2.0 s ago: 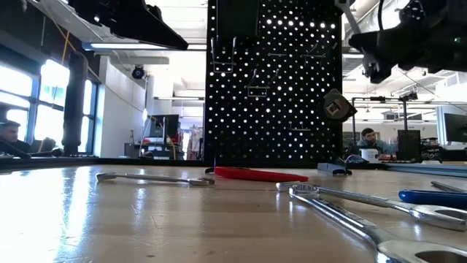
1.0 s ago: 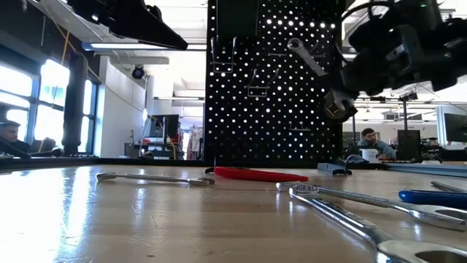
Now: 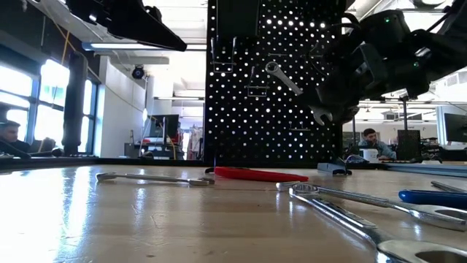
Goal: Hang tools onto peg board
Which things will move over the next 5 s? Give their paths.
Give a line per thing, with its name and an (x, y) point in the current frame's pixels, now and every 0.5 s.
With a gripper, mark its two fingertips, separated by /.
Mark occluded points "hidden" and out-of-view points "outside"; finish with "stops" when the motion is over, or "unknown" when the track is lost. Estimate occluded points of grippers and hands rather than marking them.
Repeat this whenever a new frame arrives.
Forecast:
silver combination wrench: (298, 92) (296, 100) (281, 112) (292, 110) (288, 110) (281, 111) (273, 111) (269, 112) (267, 111) (279, 111) (282, 112)
silver combination wrench: (155, 178) (155, 178) (155, 178) (155, 178) (160, 178) (163, 175) (167, 171) (170, 172) (172, 178) (174, 181) (177, 182)
robot's left gripper: (186, 45)/(180, 42) (185, 47)/(178, 45) (165, 77)/(149, 74) (142, 168)/(117, 173) (152, 161)/(131, 166) (146, 171)/(130, 176) (140, 179)/(138, 180) (158, 140)/(158, 140) (160, 134)/(160, 134) (153, 171)/(133, 175) (149, 197)/(146, 198)
robot's right gripper: (294, 102)/(294, 103) (293, 110)/(293, 110) (293, 113)/(294, 115) (293, 110)/(294, 116) (298, 103)/(297, 110) (309, 76)/(304, 86) (311, 37)/(304, 50) (295, 36)/(289, 46) (230, 116)/(230, 118) (206, 123)/(209, 125) (200, 120)/(204, 122)

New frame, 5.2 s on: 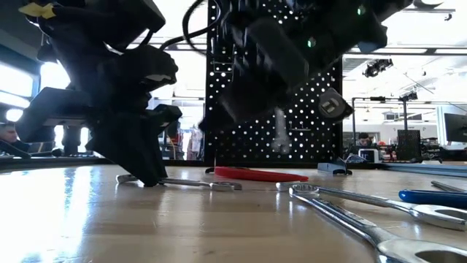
silver combination wrench: (279, 113) (271, 113) (284, 113) (281, 113) (273, 113) (270, 113) (274, 113) (278, 113) stops
silver combination wrench: (179, 182) (179, 181) (177, 171) (178, 171) (177, 171) (178, 155) (196, 102) (213, 49) (225, 14) hidden hidden
robot's left gripper: (151, 195)/(149, 196) (160, 181)/(158, 182) (159, 169)/(159, 169) (161, 166)/(161, 166) (162, 166)/(162, 166) (164, 157)/(164, 157) (164, 79)/(153, 77) (155, 36)/(147, 29) outside outside outside
robot's right gripper: (201, 129)/(205, 131) (190, 153)/(195, 153) (189, 152)/(195, 153) (190, 156)/(196, 158) (178, 201)/(184, 197) (185, 201)/(185, 201) (194, 182)/(195, 182) (210, 94)/(210, 94) outside outside outside

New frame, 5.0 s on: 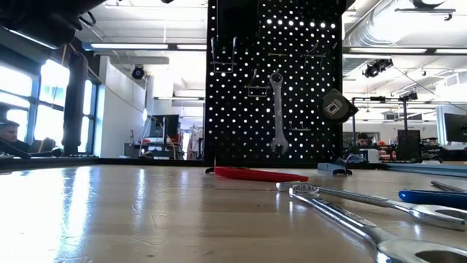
silver combination wrench: (278, 113) (275, 113) (274, 113) (275, 113) (276, 113) (275, 113) (275, 114) (274, 114) (270, 115) stops
silver combination wrench: hidden hidden hidden (228, 59) (245, 76) (257, 92) (259, 99) (259, 106) (256, 109) (253, 114) (245, 118)
robot's left gripper: outside outside outside (231, 23)/(231, 23) (248, 64)/(248, 64) (269, 85)/(269, 85) (265, 94)/(265, 94) (262, 97)/(262, 97) (257, 103)/(258, 103) (257, 107)/(259, 107) (255, 101)/(261, 99)
robot's right gripper: outside outside outside outside/(279, 2) (303, 2)/(305, 6) outside outside outside outside outside outside

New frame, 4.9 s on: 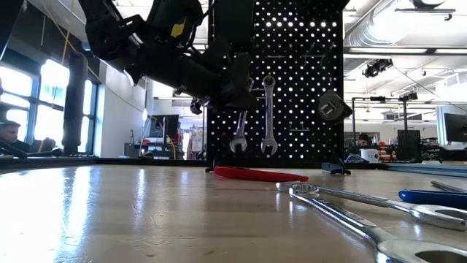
silver combination wrench: (242, 115) (255, 133) (267, 151) (277, 167) (278, 170) (279, 173) (281, 173) (282, 174) stops
red utility knife: (260, 175) (260, 175) (259, 175) (259, 175) (259, 175) (259, 175) (257, 175) (256, 175) (254, 176) (251, 177) (247, 179)
robot's left gripper: (255, 105)/(260, 103) (255, 99)/(262, 97) (253, 91)/(260, 89) (249, 94)/(256, 93) (241, 111)/(246, 113) (221, 138)/(222, 140) (225, 144)/(226, 144) (225, 144)/(226, 145) (223, 148)/(223, 149) (223, 150)/(221, 149) (230, 142)/(227, 140)
robot's right gripper: outside outside outside outside (386, 40)/(384, 43) (338, 151)/(340, 149) (292, 156)/(295, 155) (288, 176)/(291, 176) (298, 181)/(298, 181) (305, 185)/(306, 186) (300, 178)/(300, 178)

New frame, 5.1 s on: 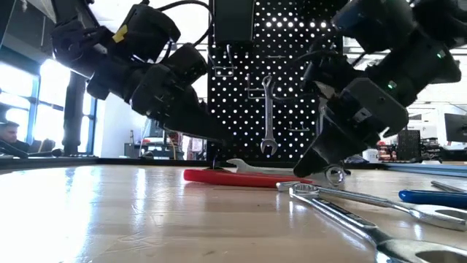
silver combination wrench: (285, 172) (277, 170) (280, 176) (280, 177) (281, 178) (283, 181) (277, 178) (272, 176) (272, 178) (270, 177) (265, 174)
red utility knife: (247, 179) (245, 179) (260, 180) (262, 180) (258, 180) (253, 182) stops
robot's left gripper: (233, 138)/(231, 136) (239, 145)/(234, 145) (260, 174)/(258, 175) (258, 161)/(256, 160) (245, 176)/(239, 179) (252, 153)/(248, 155) (249, 164)/(242, 164) (244, 168)/(239, 170) (245, 167)/(239, 168) (247, 174)/(242, 176) (247, 175)/(240, 176)
robot's right gripper: (296, 175)/(296, 175) (286, 166)/(286, 166) (287, 170)/(287, 170) (289, 169)/(289, 168) (292, 172)/(294, 169) (295, 174)/(295, 174) (295, 181)/(295, 180) (286, 177)/(288, 175) (284, 164)/(285, 164) (294, 190)/(295, 188) (283, 181)/(283, 180)

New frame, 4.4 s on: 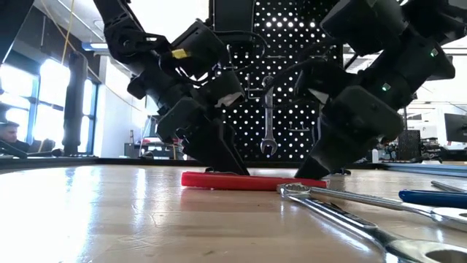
silver combination wrench: (271, 178) (266, 175) (261, 173) (261, 173) (249, 139) (228, 81) (222, 90) (221, 93) (221, 92) (225, 100) (271, 108)
robot's left gripper: (247, 175)/(241, 176) (247, 175)/(240, 176) (243, 177)/(239, 179) (239, 181)/(238, 181) (234, 158)/(234, 158) (219, 89)/(219, 89) (215, 93)/(215, 93) (218, 96)/(218, 96) (219, 96)/(219, 96) (220, 107)/(220, 107) (217, 110)/(223, 110)
robot's right gripper: (295, 184)/(295, 183) (285, 183)/(285, 183) (279, 177)/(279, 177) (280, 173)/(280, 173) (300, 115)/(301, 115) (316, 84)/(316, 84) (314, 81)/(315, 82) stops

